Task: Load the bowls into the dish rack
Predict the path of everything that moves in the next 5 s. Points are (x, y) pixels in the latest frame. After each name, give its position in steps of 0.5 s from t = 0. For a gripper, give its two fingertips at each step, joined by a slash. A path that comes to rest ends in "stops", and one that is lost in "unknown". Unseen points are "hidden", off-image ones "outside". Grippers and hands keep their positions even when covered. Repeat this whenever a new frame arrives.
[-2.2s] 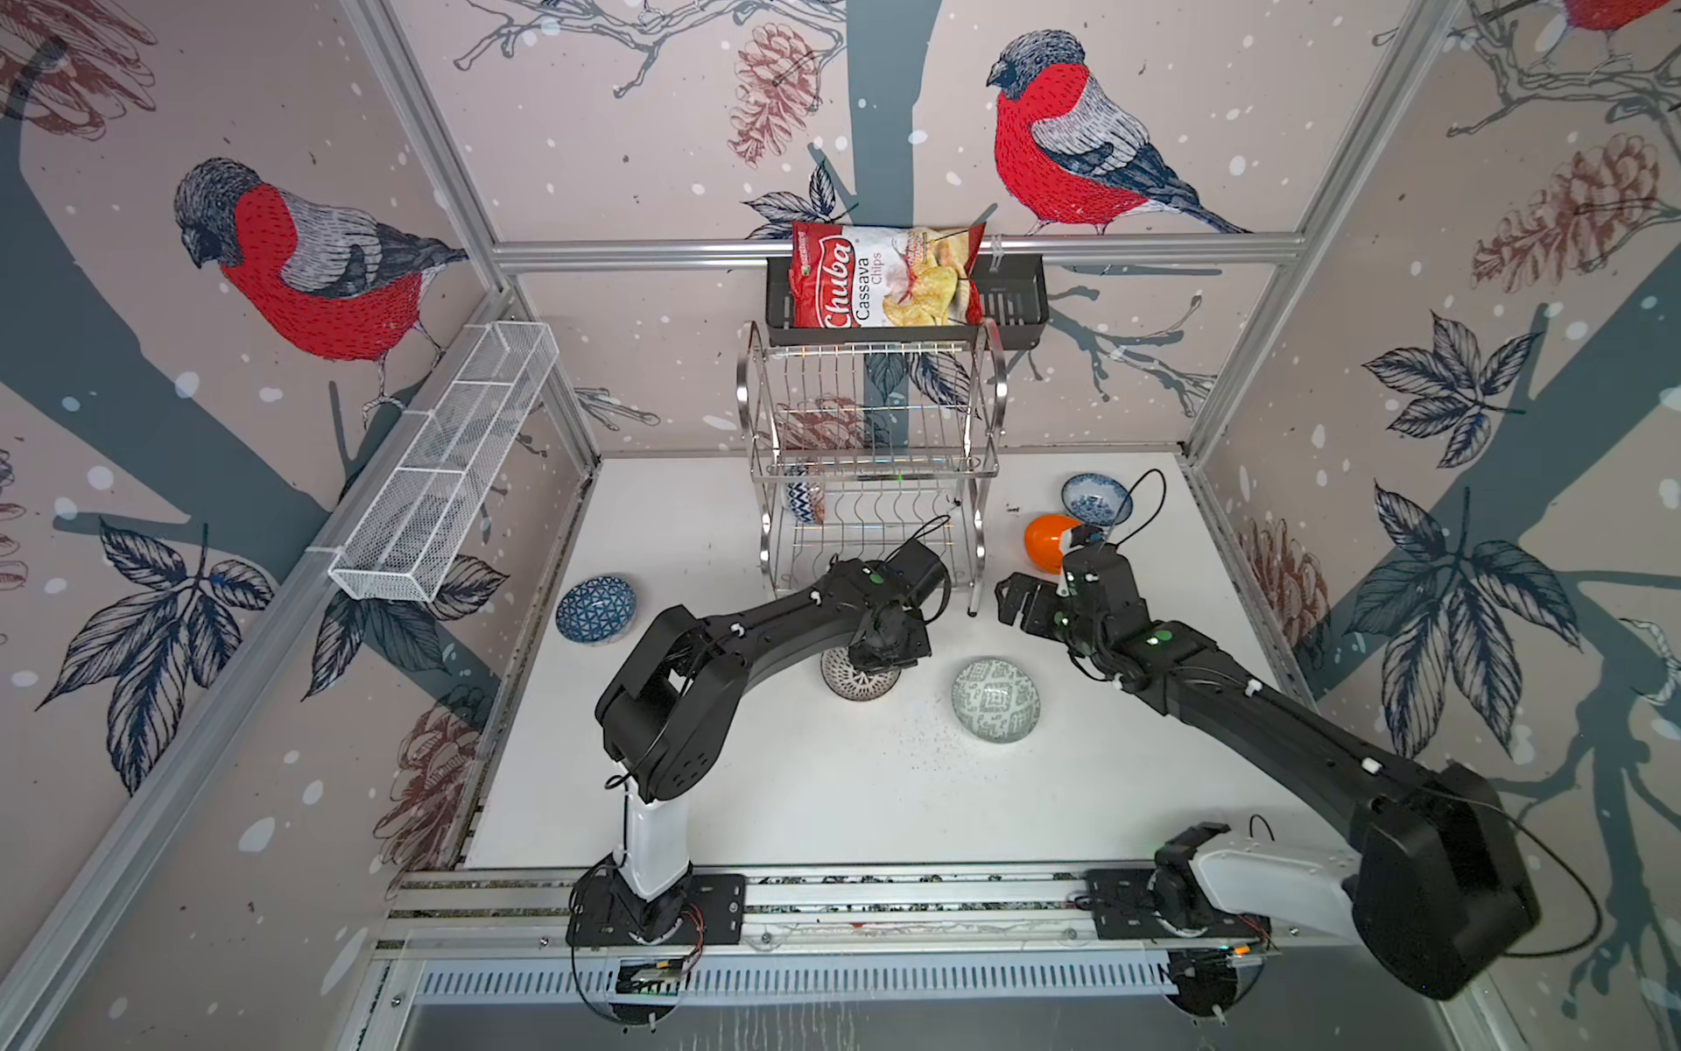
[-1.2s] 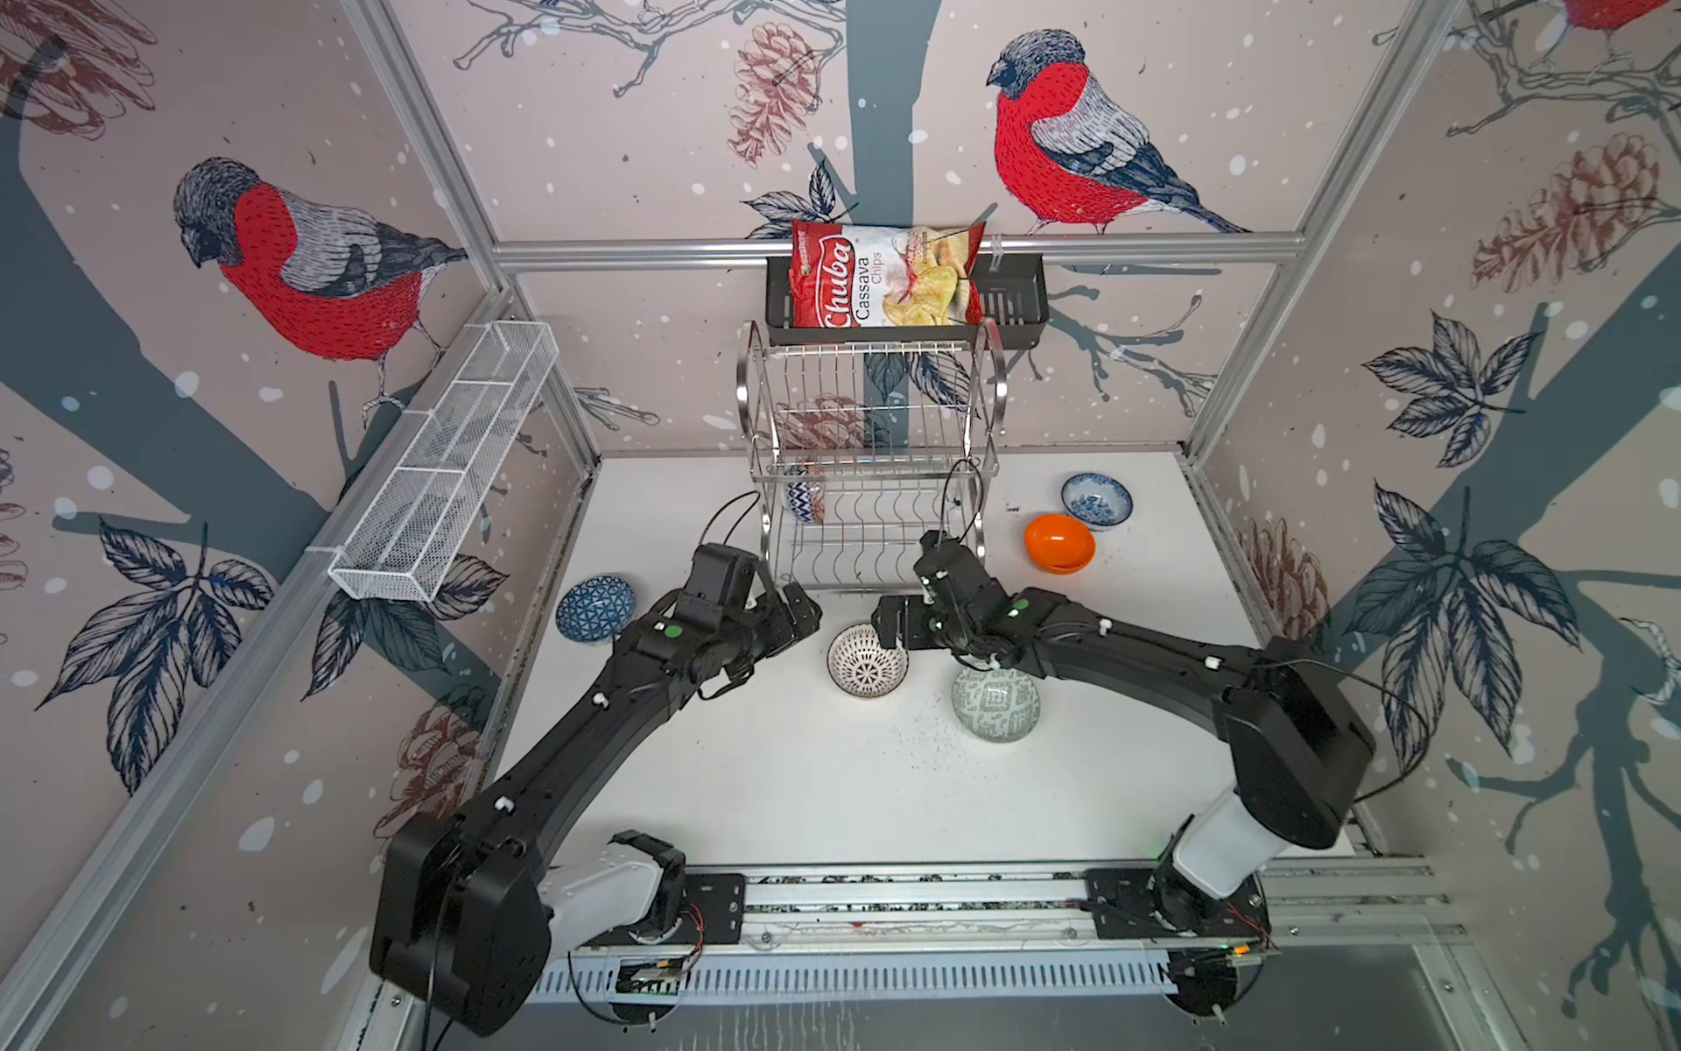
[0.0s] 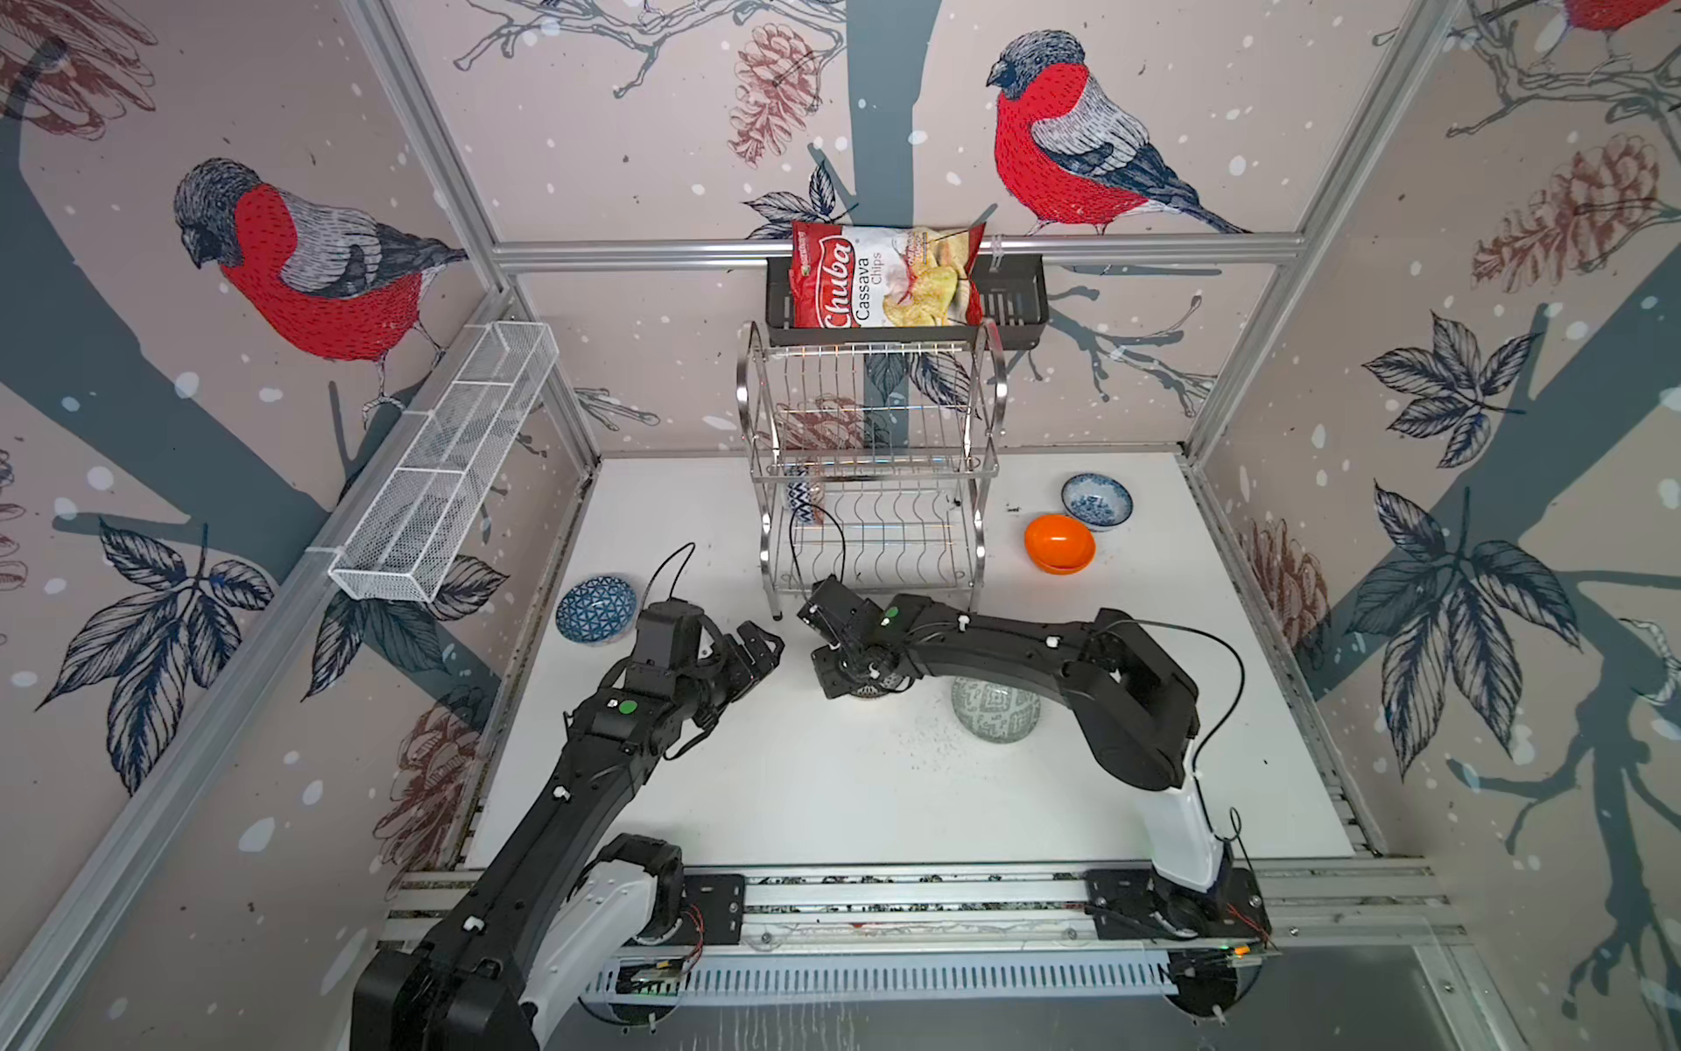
white bowl with brown pattern: (867, 662) (873, 658) (879, 651) (889, 634) (898, 617) (878, 574) (854, 547) (857, 548) (861, 550) (866, 553) (874, 557)
robot's left gripper: (736, 684)/(780, 643) (733, 684)/(778, 643) (734, 681)/(778, 638) (735, 676)/(777, 632) (736, 658)/(777, 614) (747, 603)/(791, 562) (754, 577)/(797, 543) (753, 562)/(799, 534) (737, 578)/(781, 550) (740, 570)/(783, 543) (758, 564)/(797, 536)
robot's right gripper: (823, 677)/(846, 668) (832, 669)/(840, 666) (835, 669)/(839, 667) (852, 657)/(856, 656) (860, 633)/(863, 631) (844, 581)/(847, 579) (835, 549)/(838, 548) (826, 548)/(829, 547) (844, 550)/(847, 550) stops

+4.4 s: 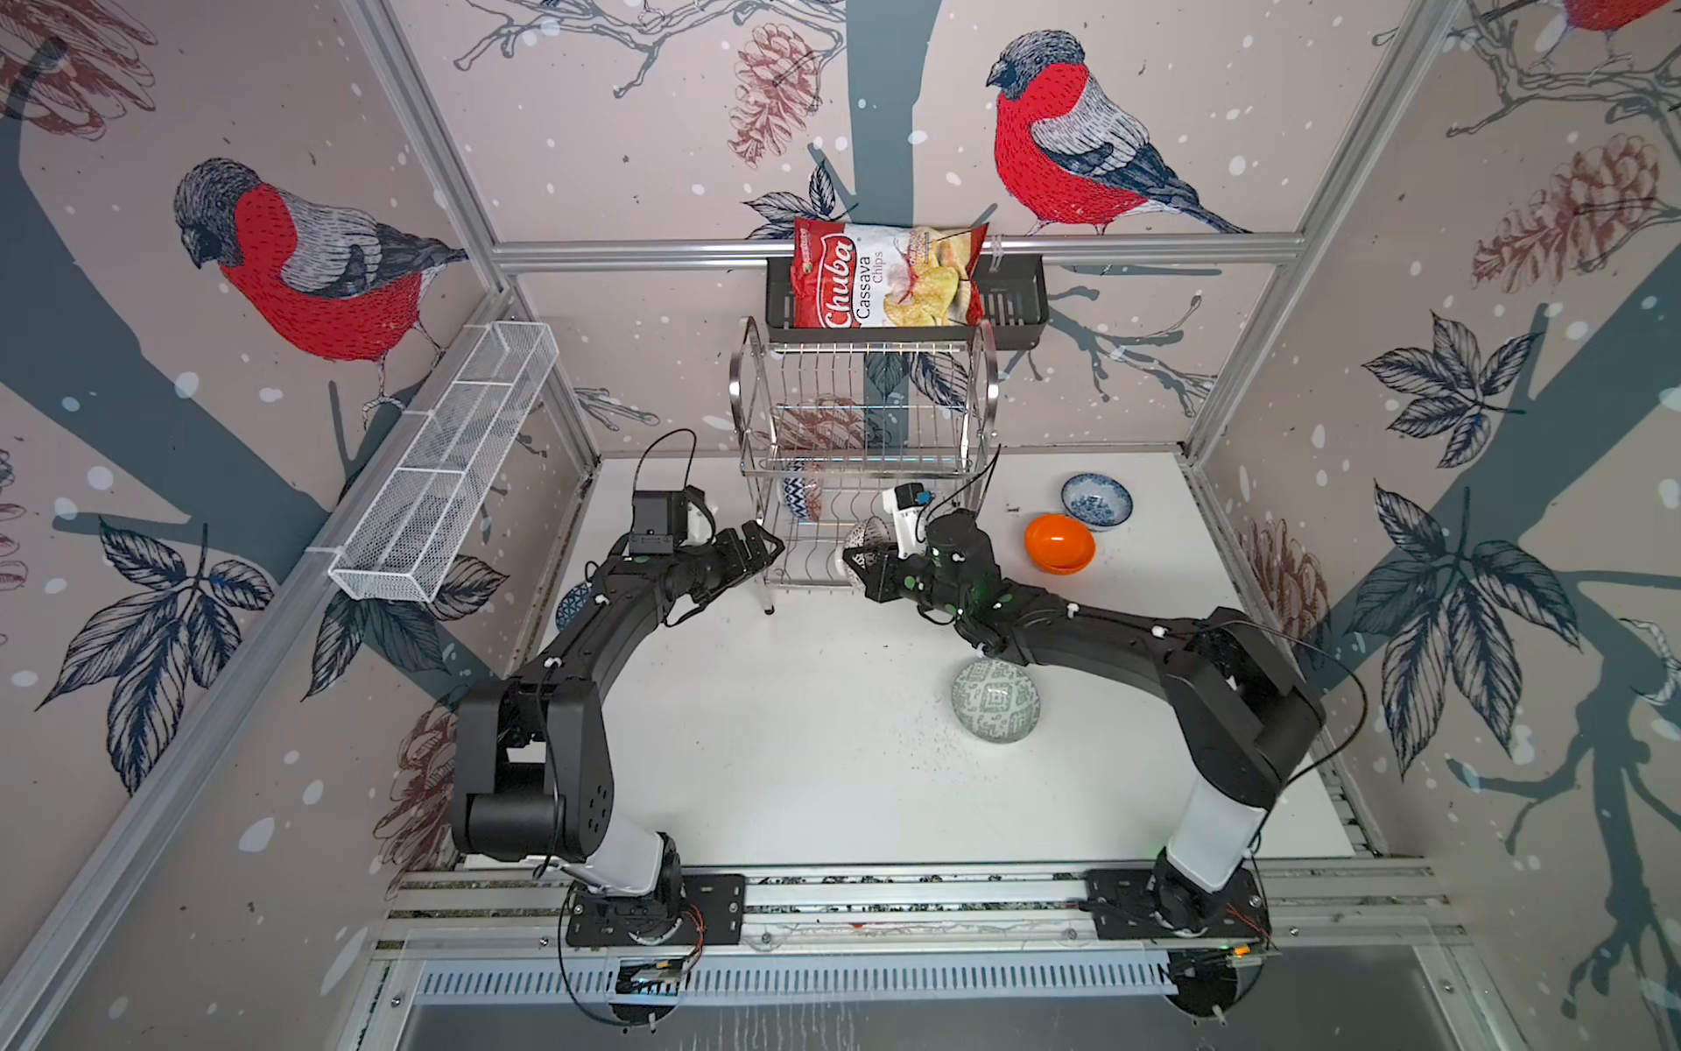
white bowl with brown pattern: (864, 552) (873, 556) (881, 561) (885, 564) (869, 559) (857, 554) (847, 539) (843, 525) (843, 515) stops
robot's left gripper: (738, 573)/(782, 545) (753, 564)/(793, 537) (774, 577)/(813, 550) (770, 585)/(810, 559) stops
robot's right gripper: (844, 554)/(847, 553) (849, 560)/(852, 560) (863, 565)/(866, 565) (873, 562)/(876, 562) (863, 548)/(865, 549) (854, 539)/(855, 540) (853, 517)/(854, 519) (851, 504)/(852, 505) (850, 492)/(851, 493) (849, 481)/(850, 482) (846, 479)/(846, 480)

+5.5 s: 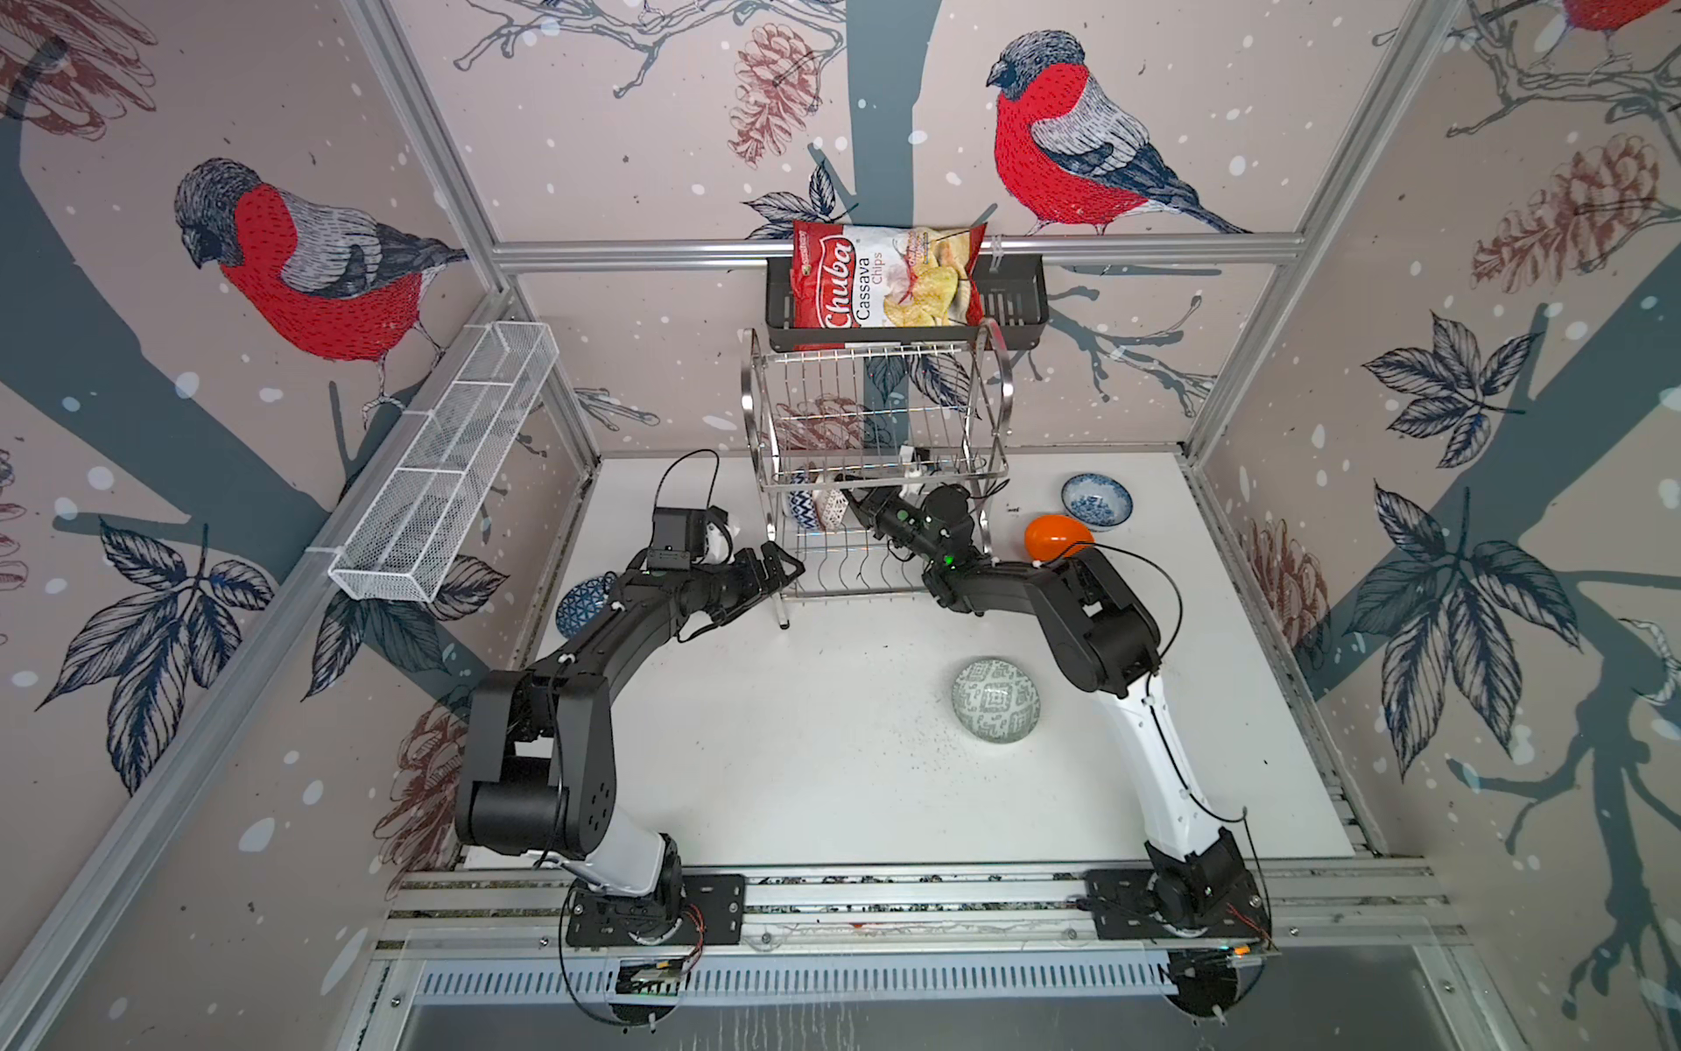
robot's right gripper: (837, 477)/(837, 479) (831, 475)/(832, 476) (828, 477)/(829, 479) (824, 475)/(825, 477) (823, 475)/(824, 477) (824, 473)/(825, 477) (823, 472)/(827, 478) (823, 477)/(828, 484) (831, 484)/(838, 495) (830, 491)/(841, 509) (833, 499)/(850, 528)

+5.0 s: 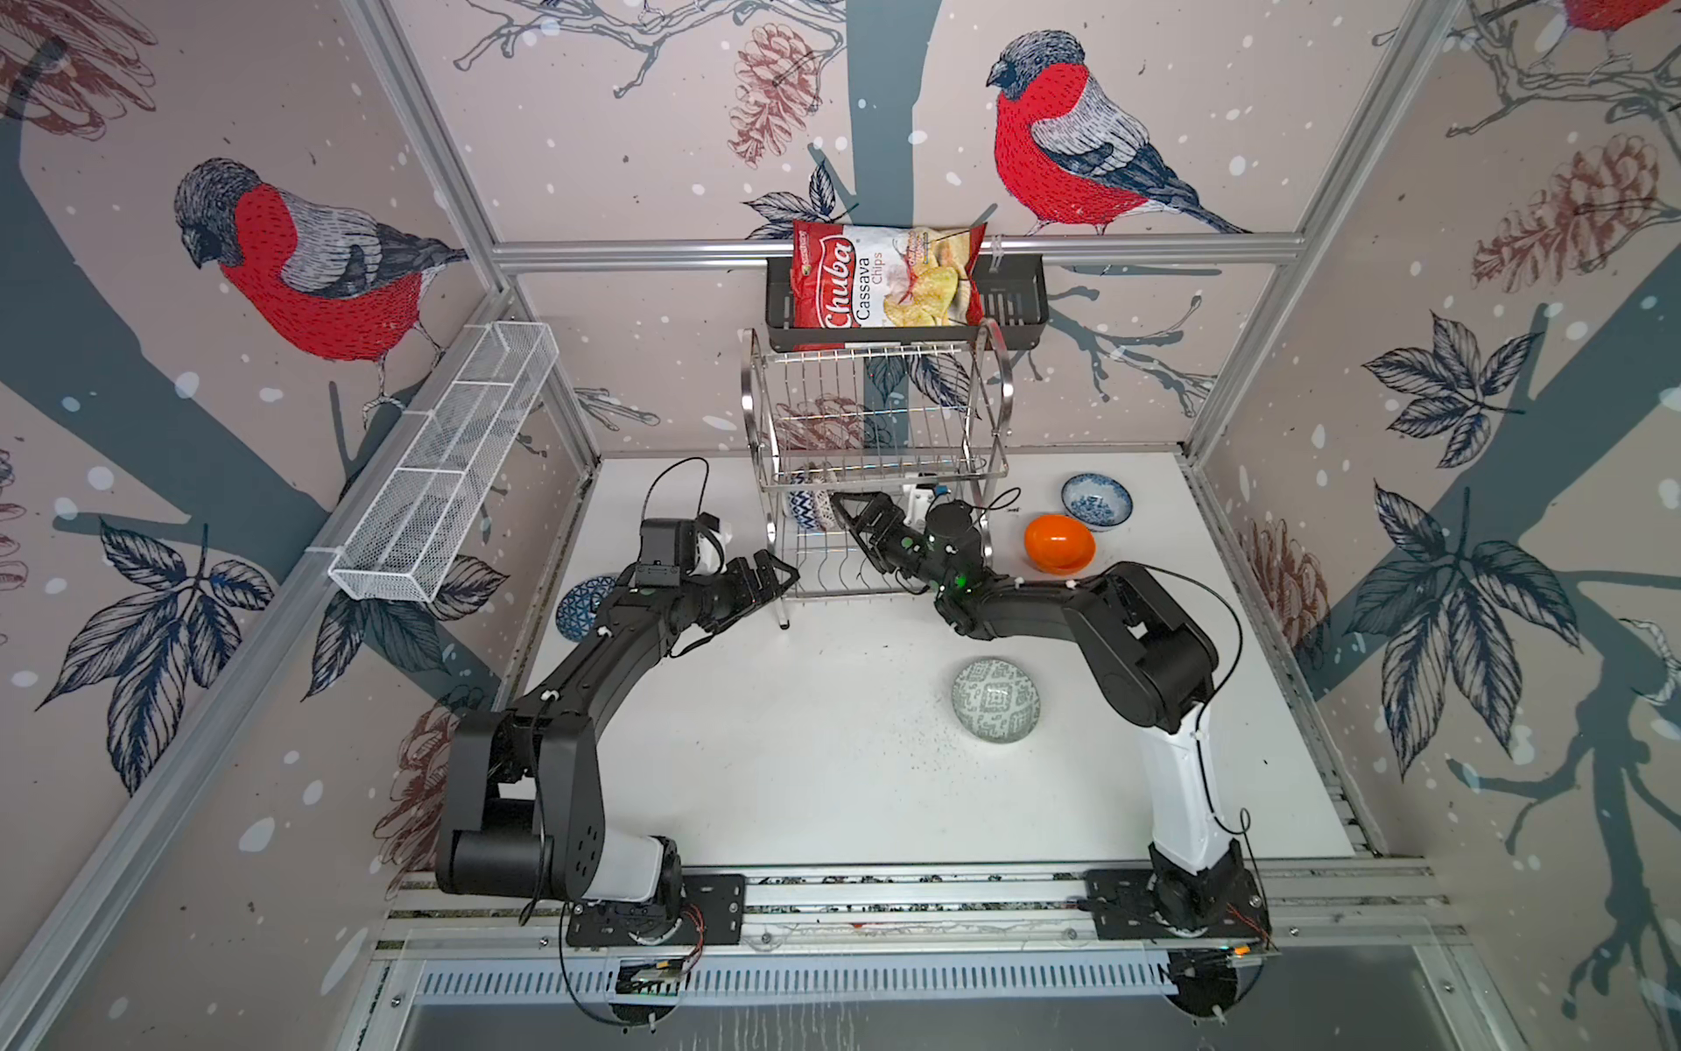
green patterned bowl: (995, 699) (995, 699) (995, 699) (995, 699) (995, 699) (995, 699) (973, 680) (932, 650) (873, 638) (860, 636) (859, 636)
robot's left gripper: (755, 601)/(797, 574) (756, 602)/(798, 577) (757, 625)/(799, 602) (767, 616)/(809, 595) (806, 632)/(851, 619) (845, 632)/(891, 623) (845, 631)/(892, 623) (810, 637)/(858, 623) (776, 650)/(825, 630) (771, 652)/(816, 626) (753, 664)/(790, 632)
robot's right gripper: (833, 498)/(849, 527) (826, 522)/(858, 541) (839, 575)/(887, 588) (879, 563)/(933, 586) (956, 604)/(1016, 630) (1021, 668)/(1074, 697) (1008, 690)/(1036, 705) (962, 652)/(968, 655) (895, 639)/(899, 640) (877, 621)/(906, 626) (820, 611)/(856, 611)

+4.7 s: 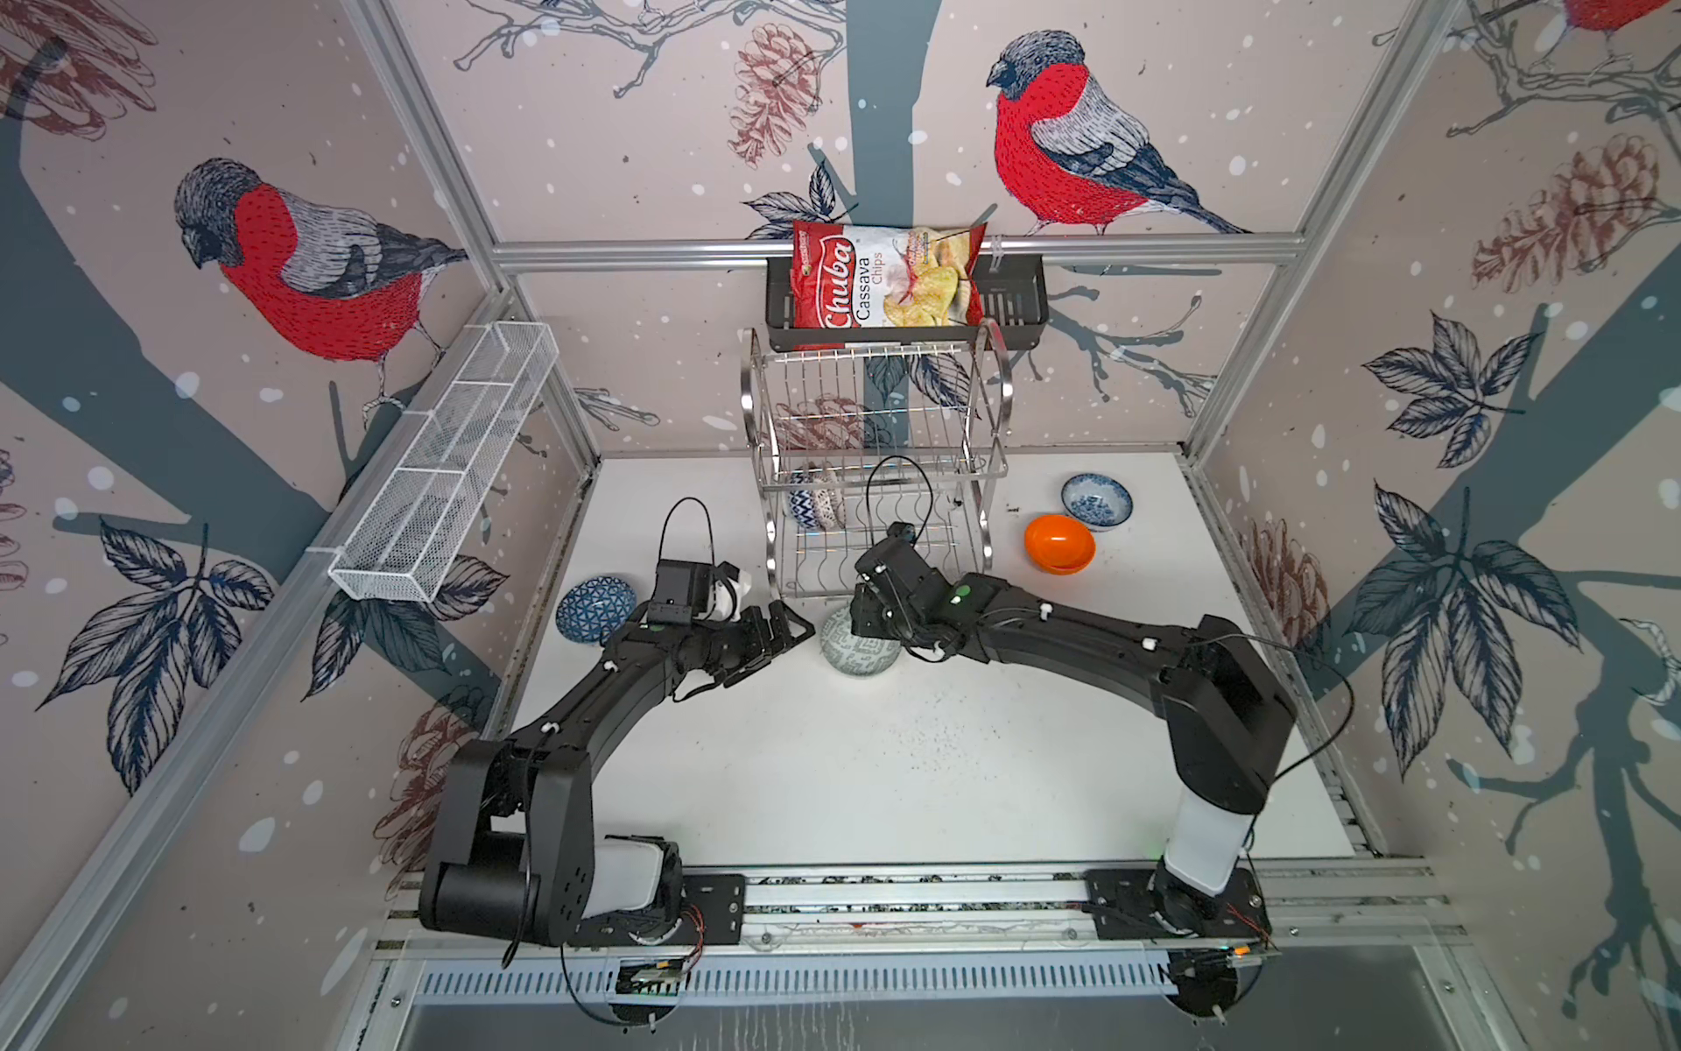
green patterned bowl: (859, 636) (859, 636) (861, 636) (866, 636) (876, 638) (890, 638) (893, 617) (893, 591) (892, 569) (888, 561) (877, 552)
robot's left gripper: (771, 657)/(813, 630) (746, 684)/(779, 646) (745, 682)/(776, 643) (743, 688)/(775, 647) (740, 686)/(771, 645) (737, 673)/(769, 633) (744, 643)/(775, 606) (759, 627)/(793, 594) (759, 614)/(793, 581) stops
robot's right gripper: (852, 608)/(887, 611) (809, 627)/(845, 626) (808, 647)/(834, 644) (817, 649)/(827, 647) (830, 643)/(836, 643) (844, 643)/(847, 642) (841, 603)/(844, 603) (846, 559)/(848, 559) (858, 551)/(861, 552) (866, 541)/(868, 542) (861, 531)/(863, 532)

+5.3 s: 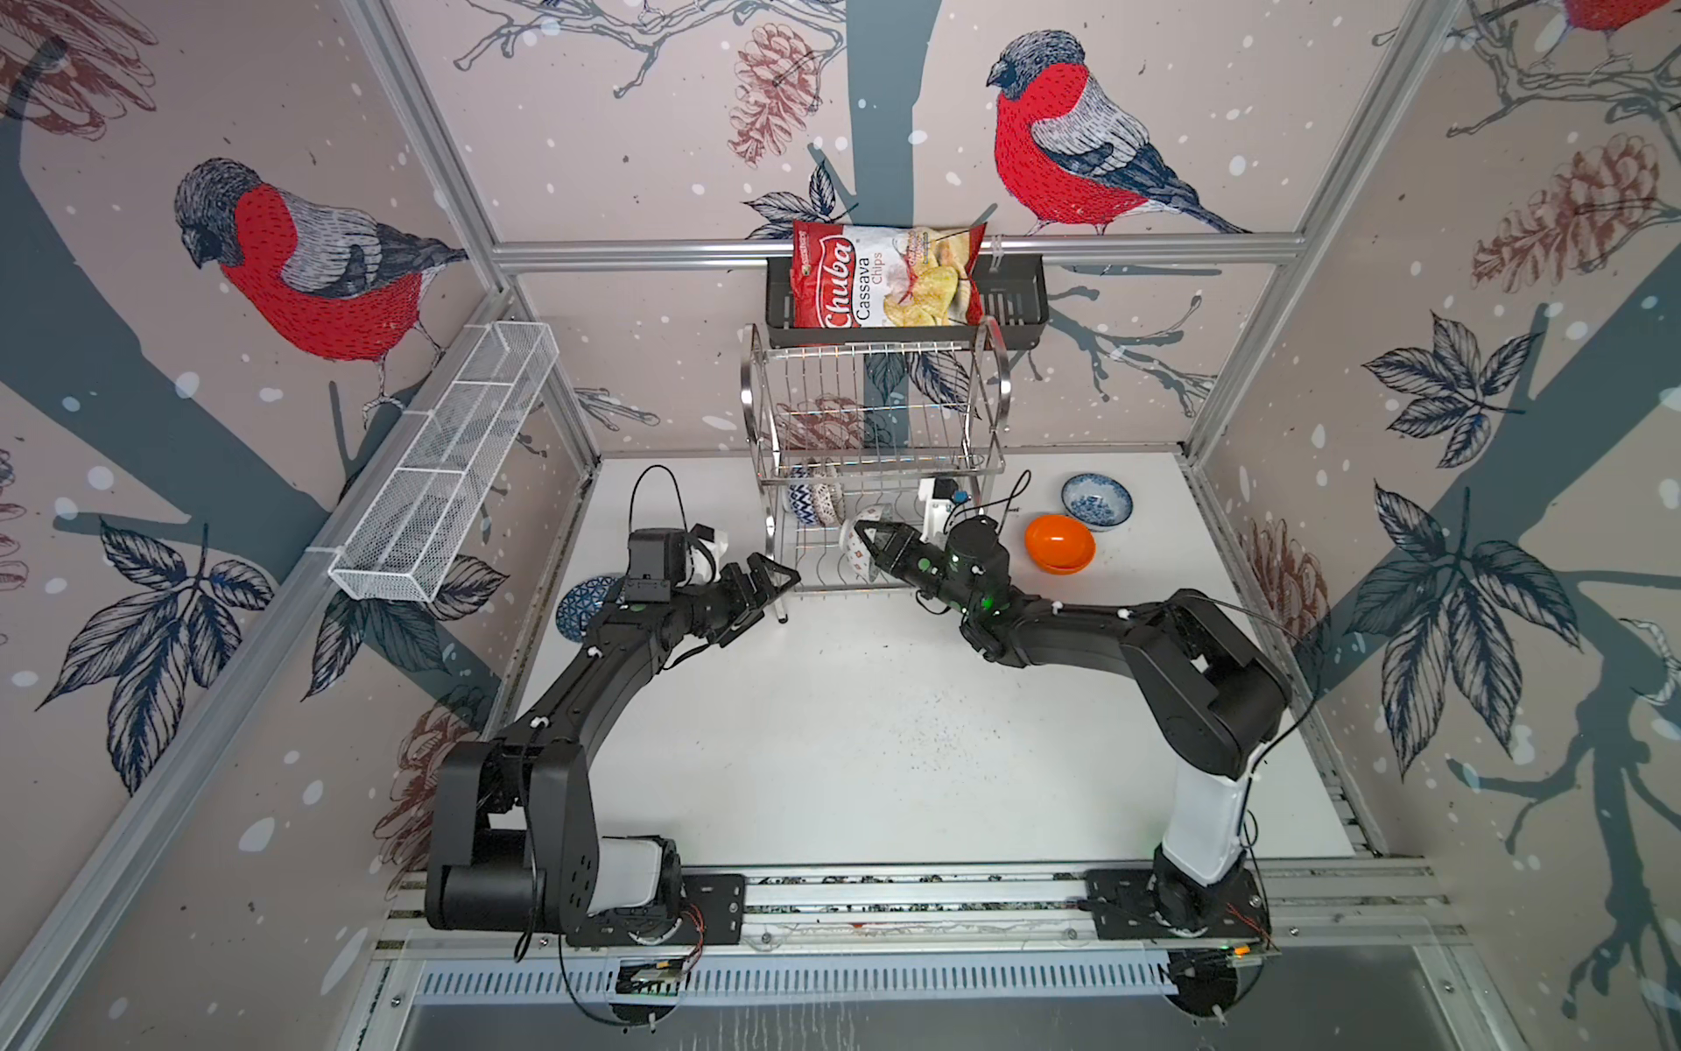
green patterned bowl: (867, 547) (862, 525) (855, 509) (848, 501) stops
robot's right gripper: (858, 524)/(859, 525) (867, 504)/(868, 505) (863, 485)/(863, 486) (855, 475)/(855, 476) stops

